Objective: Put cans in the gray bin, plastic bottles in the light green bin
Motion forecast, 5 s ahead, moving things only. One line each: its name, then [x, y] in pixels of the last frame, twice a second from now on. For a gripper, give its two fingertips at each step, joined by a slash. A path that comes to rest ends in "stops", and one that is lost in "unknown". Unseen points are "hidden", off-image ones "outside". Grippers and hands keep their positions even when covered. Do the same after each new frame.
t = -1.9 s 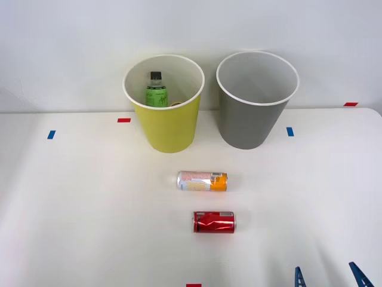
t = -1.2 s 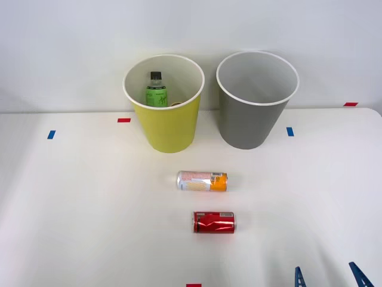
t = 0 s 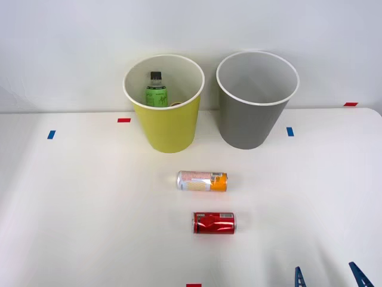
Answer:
robot's right gripper: [301, 271]/[350, 266] [301, 271]/[350, 266] [300, 271]/[350, 266] [299, 265]/[346, 250] [279, 256]/[316, 227] [263, 247]/[288, 209] [252, 240]/[267, 197] [252, 253]/[257, 207] [242, 256]/[243, 208] [225, 254]/[228, 207] [220, 256]/[220, 210]

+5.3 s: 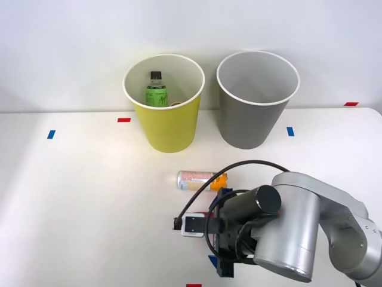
red soda can: [214, 222] [214, 222] [214, 222] [214, 222] [214, 222] [215, 221] [221, 213] [230, 203] [250, 176] [270, 146] [275, 99]
robot's right gripper: [211, 255]/[212, 211] [206, 243]/[207, 202] [207, 242]/[206, 201] [205, 243]/[205, 202] [205, 241]/[205, 201] [203, 225]/[203, 214] [206, 217]/[206, 214] [220, 202]/[221, 199] [237, 175]/[238, 173] [259, 135]/[261, 135] [270, 93]/[271, 92]

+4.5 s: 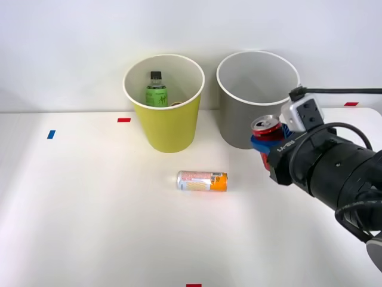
red soda can: [272, 144] [275, 95] [277, 51] [268, 33] [263, 42] [256, 55] [245, 106] hidden hidden hidden hidden
robot's right gripper: [261, 133]/[262, 132] [270, 89]/[271, 89] [273, 33]/[274, 32] [265, 16]/[266, 16] [258, 29]/[260, 28] [249, 33]/[260, 30] [234, 37]/[273, 27] [248, 64]/[289, 52] [282, 100]/[326, 90] [307, 153]/[351, 149] [306, 180]/[350, 180]

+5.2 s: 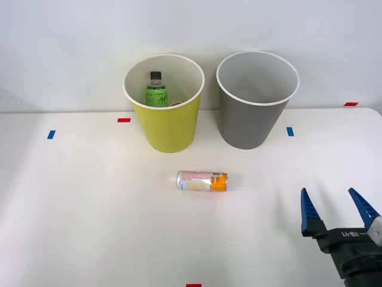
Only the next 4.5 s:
robot's right gripper: [306, 191]/[350, 192] [283, 205]/[325, 201] [270, 214]/[312, 210] [264, 228]/[310, 221] [260, 249]/[306, 242] [264, 261]/[310, 256] stops

